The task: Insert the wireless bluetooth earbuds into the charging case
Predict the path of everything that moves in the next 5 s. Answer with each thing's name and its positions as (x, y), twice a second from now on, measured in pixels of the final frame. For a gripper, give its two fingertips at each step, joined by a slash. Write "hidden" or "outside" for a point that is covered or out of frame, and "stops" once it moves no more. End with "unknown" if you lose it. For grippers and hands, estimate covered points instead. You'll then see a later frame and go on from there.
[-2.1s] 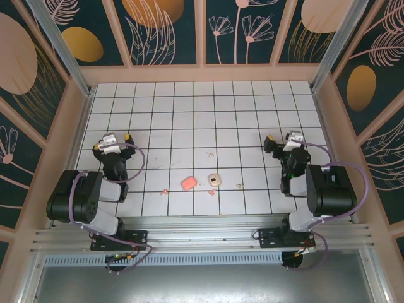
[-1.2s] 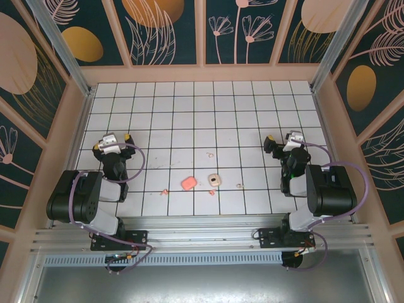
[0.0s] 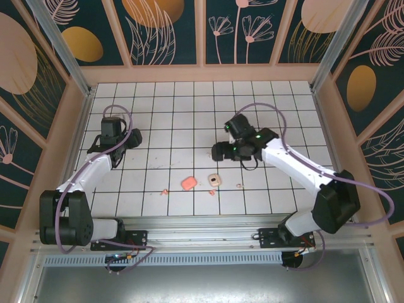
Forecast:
beige charging case: (215, 180) (215, 180) (215, 180) (215, 180) hidden (201, 141) (192, 133) (184, 132) (179, 132) (179, 132) (181, 134)
robot's left gripper: (123, 138)/(136, 134) (129, 146)/(140, 142) (129, 147)/(140, 143) (128, 146)/(139, 142) (134, 137)/(143, 134) (157, 130)/(164, 129) (168, 128)/(174, 128) (175, 128)/(180, 127) (175, 133)/(179, 132) (176, 131)/(178, 132) (177, 133)/(178, 136)
robot's right gripper: (217, 155)/(235, 154) (211, 179)/(225, 176) (209, 183)/(222, 179) (211, 184)/(221, 180) (207, 169)/(216, 166) (196, 144)/(204, 141) (190, 140)/(196, 133) (181, 137)/(186, 128) (176, 137)/(180, 127) (176, 140)/(183, 124) (197, 138)/(200, 122)

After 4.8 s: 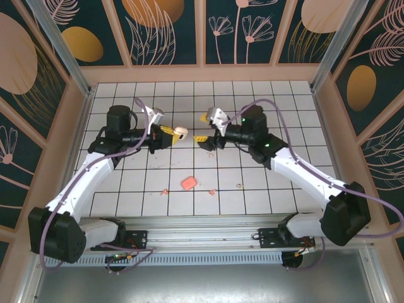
beige charging case: (181, 133) (182, 135) (182, 136) (186, 138) (189, 139) (186, 137) (181, 138) stops
robot's left gripper: (176, 134)/(178, 136) (178, 136)/(179, 139) (179, 137)/(179, 140) (178, 133)/(180, 141) (177, 131)/(179, 141) (177, 133)/(179, 147) (177, 135)/(179, 148) (178, 137)/(179, 146) (177, 138)/(178, 143) (176, 136)/(178, 144) (176, 134)/(178, 147)
robot's right gripper: (194, 137)/(200, 121) (193, 139)/(192, 125) (186, 145)/(184, 133) (186, 139)/(185, 134) (193, 142)/(193, 138) (190, 141)/(190, 137) (184, 140)/(183, 135) stops

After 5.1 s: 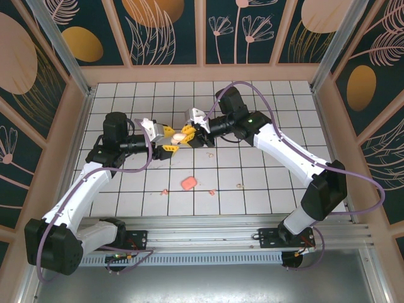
robot's right gripper: (182, 141)/(182, 137) (181, 139)/(181, 134) (181, 142)/(180, 138) (181, 143)/(180, 137) (181, 142)/(181, 135) (182, 142)/(181, 134) (185, 140)/(184, 126) (183, 143)/(181, 129) (181, 143)/(180, 129) (181, 141)/(181, 127) (184, 134)/(186, 120)

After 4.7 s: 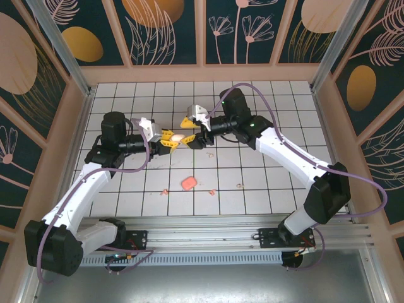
robot's right gripper: (182, 141)/(182, 127) (185, 135)/(186, 122) (186, 136)/(187, 123) (185, 136)/(185, 127) (182, 137)/(182, 133) (182, 135)/(182, 132) (182, 135)/(181, 130) (181, 133)/(182, 125) (184, 133)/(184, 123) (188, 130)/(190, 121) (208, 133)/(216, 131)

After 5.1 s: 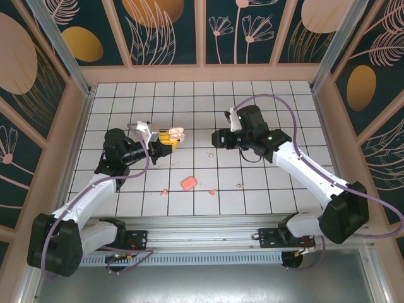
beige earbud: (240, 186) (240, 186) (240, 186) (240, 186) (238, 185) (238, 185) (236, 187) (232, 190) hidden (239, 187) (239, 187)
robot's right gripper: (213, 139)/(222, 138) (226, 167)/(235, 168) (226, 168)/(236, 169) (233, 182)/(244, 184) (228, 186)/(238, 188) (229, 180)/(240, 182) (230, 187)/(240, 188) (228, 184)/(237, 185) (229, 187)/(239, 185) (232, 191)/(242, 189) (236, 183)/(246, 182)

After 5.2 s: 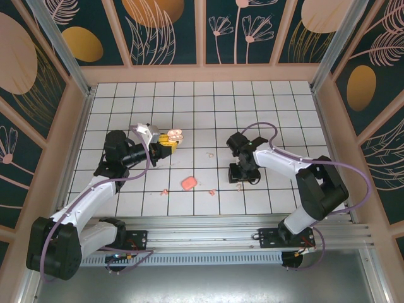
beige charging case: (175, 135) (175, 135) (175, 135) (175, 135) (175, 135) (175, 135) (175, 136) (176, 136) (179, 133) (184, 133) (185, 131)
robot's left gripper: (174, 139)/(176, 143) (174, 139)/(176, 143) (174, 140)/(176, 143) (174, 140)/(176, 143) (174, 140)/(176, 143) (174, 140)/(176, 143) (174, 141)/(176, 145) (174, 140)/(176, 143) (178, 137)/(180, 140) (184, 137)/(186, 140) (185, 135)/(187, 138)
robot's right gripper: (234, 181)/(244, 181) (236, 187)/(244, 187) (237, 189)/(243, 189) (236, 186)/(243, 187) (236, 185)/(242, 186) (236, 186)/(242, 186) (235, 174)/(240, 174) (226, 159)/(230, 159) (221, 146)/(225, 147) (217, 133)/(221, 133) (211, 125)/(216, 125)

